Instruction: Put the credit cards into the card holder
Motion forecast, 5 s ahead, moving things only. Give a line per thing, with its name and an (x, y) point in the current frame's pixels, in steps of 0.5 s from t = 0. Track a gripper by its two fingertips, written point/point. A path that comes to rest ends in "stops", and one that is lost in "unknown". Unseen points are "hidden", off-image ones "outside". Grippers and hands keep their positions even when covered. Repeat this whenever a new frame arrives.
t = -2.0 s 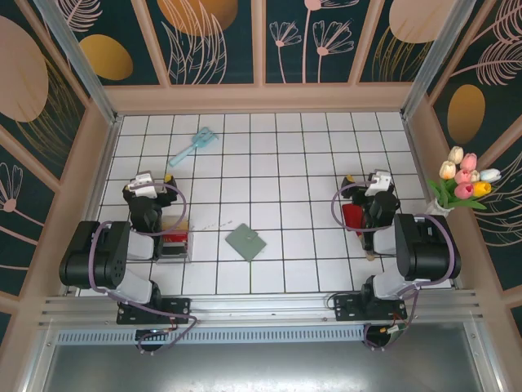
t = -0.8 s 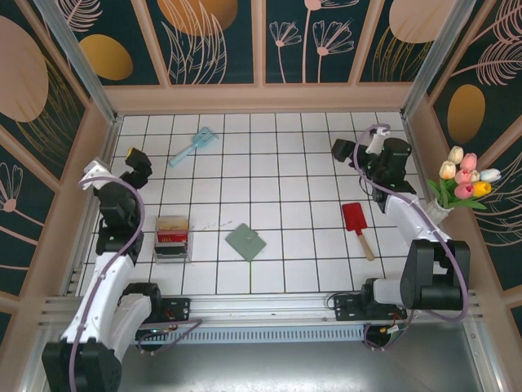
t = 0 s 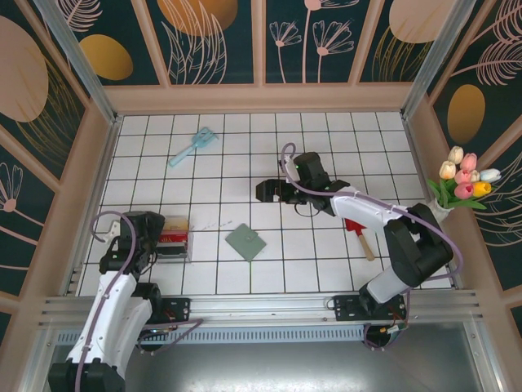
clear plastic card box: (173, 239) (187, 229) (201, 220) (218, 210) (232, 206) (250, 198) (263, 192) stops
green card holder wallet: (245, 243) (245, 243) (245, 243) (247, 243) (253, 247) (253, 247) (253, 247) (253, 247) (253, 247) (256, 242) (257, 241)
orange credit card: (173, 225) (186, 215) (199, 206) (219, 197) (236, 193) (252, 184) (263, 178) stops
red credit card: (172, 237) (186, 227) (201, 216) (218, 207) (232, 203) (250, 195) (262, 188) stops
robot's left gripper: (145, 248)/(155, 220) (165, 247)/(173, 221) (185, 232)/(192, 207) (201, 210)/(208, 188) (217, 204)/(225, 182) (234, 191)/(242, 170) (238, 189)/(251, 169) (224, 232)/(236, 220) (238, 241)/(248, 232) (247, 237)/(251, 234) (247, 235)/(249, 234)
robot's right gripper: (257, 193)/(278, 194) (252, 193)/(273, 194) (251, 202)/(269, 203) (254, 222)/(270, 221) (242, 215)/(257, 215) (252, 194)/(265, 199) (275, 189)/(290, 192) (262, 233)/(267, 233) (262, 241)/(266, 241) (265, 241)/(272, 241) (258, 237)/(269, 237)

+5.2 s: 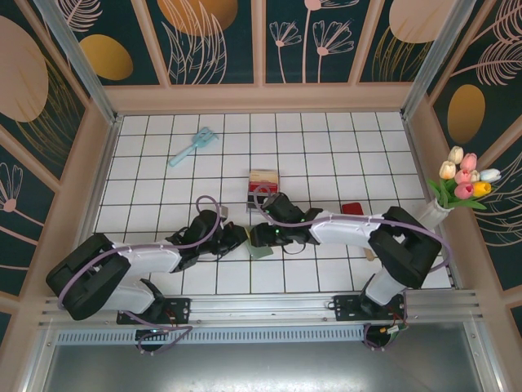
robot's left gripper: (247, 236)/(249, 235) (242, 236)/(243, 235) (237, 239)/(239, 238) (239, 238)/(240, 237) (238, 238)/(242, 236) (237, 228)/(252, 220) (235, 227)/(248, 221) (246, 229)/(256, 225) (254, 231)/(262, 227) (245, 220)/(253, 217) (248, 213)/(255, 208)
robot's right gripper: (254, 240)/(266, 239) (258, 235)/(261, 234) (278, 230)/(283, 229) (253, 237)/(268, 235) (265, 232)/(266, 232) (265, 223)/(265, 223) (273, 221)/(273, 221) (295, 231)/(297, 231) (289, 210)/(297, 212) (274, 229)/(278, 230) (278, 172)/(294, 175)

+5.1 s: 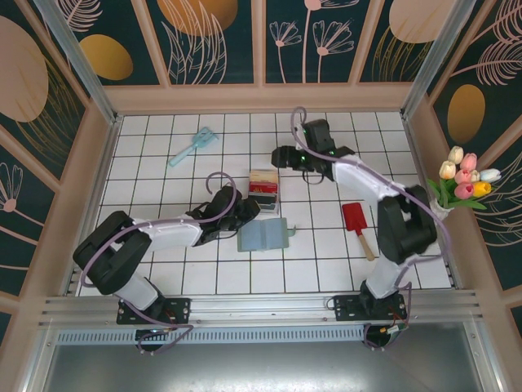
clear plastic card box: (263, 191) (264, 193) (271, 194) (278, 194) stops
orange credit card: (263, 177) (265, 179) (277, 182) (287, 184) stops
red credit card: (263, 188) (264, 189) (271, 191) (277, 191) stops
robot's left gripper: (249, 213)/(257, 208) (253, 209)/(260, 203) (255, 204)/(263, 196) (259, 199)/(267, 192) (257, 204)/(266, 196) stops
robot's right gripper: (274, 160)/(290, 161) (262, 171)/(276, 171) (275, 183)/(287, 185) (285, 186)/(300, 188) (282, 174)/(300, 170) (283, 179)/(301, 173) (286, 177)/(300, 172) (289, 174)/(300, 170) (290, 174)/(296, 172) (284, 176)/(297, 172) (286, 180)/(299, 175)

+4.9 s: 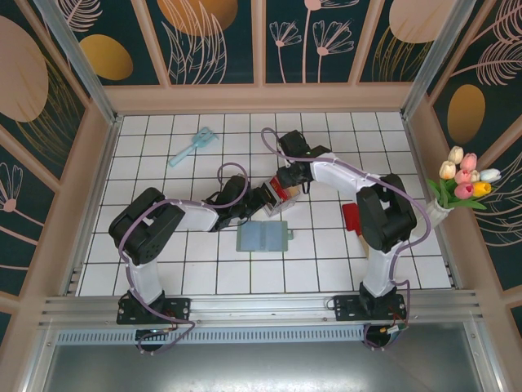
orange credit card: (288, 184) (288, 184) (288, 183) (289, 177) (287, 185) (281, 217) (272, 235) (268, 235) (265, 234) stops
robot's left gripper: (259, 203)/(267, 197) (259, 203)/(267, 197) (259, 204)/(267, 197) (259, 204)/(267, 197) (253, 202)/(264, 194) (236, 224)/(247, 218) (236, 232)/(246, 226) stops
robot's right gripper: (286, 180)/(299, 175) (288, 177)/(298, 173) (289, 176)/(294, 174) (289, 170)/(289, 170) (292, 170)/(293, 170) (282, 224)/(282, 224) (276, 231)/(276, 231) (270, 232)/(270, 232) (269, 229)/(269, 229) stops

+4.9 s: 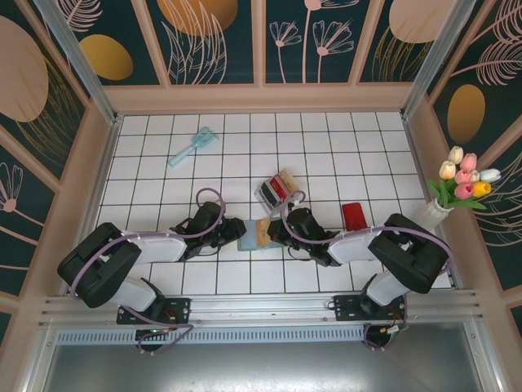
orange credit card: (265, 232) (266, 231) (265, 230) (267, 230) (266, 231) (259, 232) (255, 233) (254, 233) (256, 233) (259, 234) (262, 235)
robot's left gripper: (237, 233)/(245, 229) (237, 233)/(244, 229) (238, 232)/(245, 229) (238, 232)/(245, 229) (238, 232)/(245, 229) (238, 232)/(245, 229) (239, 232)/(245, 229) (239, 232)/(245, 228) (239, 232)/(245, 229) (238, 230)/(245, 227) (253, 221)/(259, 218)
robot's right gripper: (269, 227)/(269, 227) (268, 224)/(268, 224) (267, 226)/(267, 226) (273, 225)/(273, 225) (271, 226)/(271, 226) (260, 226)/(263, 227) (261, 228)/(267, 230) (259, 230)/(262, 231) (272, 229)/(276, 230) (278, 213)/(280, 213) (279, 220)/(282, 220)

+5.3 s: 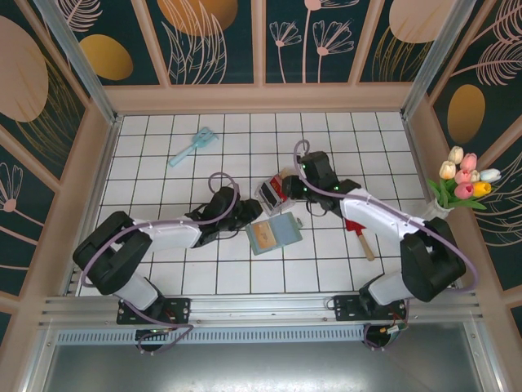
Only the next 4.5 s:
red credit card: (278, 189) (279, 189) (280, 189) (280, 189) (280, 189) (280, 189) (281, 189) (282, 186) (288, 171) (278, 176)
robot's left gripper: (252, 213)/(260, 208) (258, 200)/(267, 192) (257, 203)/(265, 195) (258, 202)/(265, 195) (258, 202)/(265, 195) (258, 202)/(265, 195) (259, 202)/(265, 195) (257, 202)/(265, 195) (257, 187)/(265, 178) (269, 181)/(272, 177)
robot's right gripper: (285, 186)/(293, 186) (279, 182)/(290, 179) (276, 187)/(287, 182) (277, 185)/(287, 179) (279, 184)/(286, 179) (280, 182)/(286, 179) (282, 179)/(282, 179) (281, 174)/(281, 174) (294, 164)/(294, 164) (285, 168)/(285, 168)

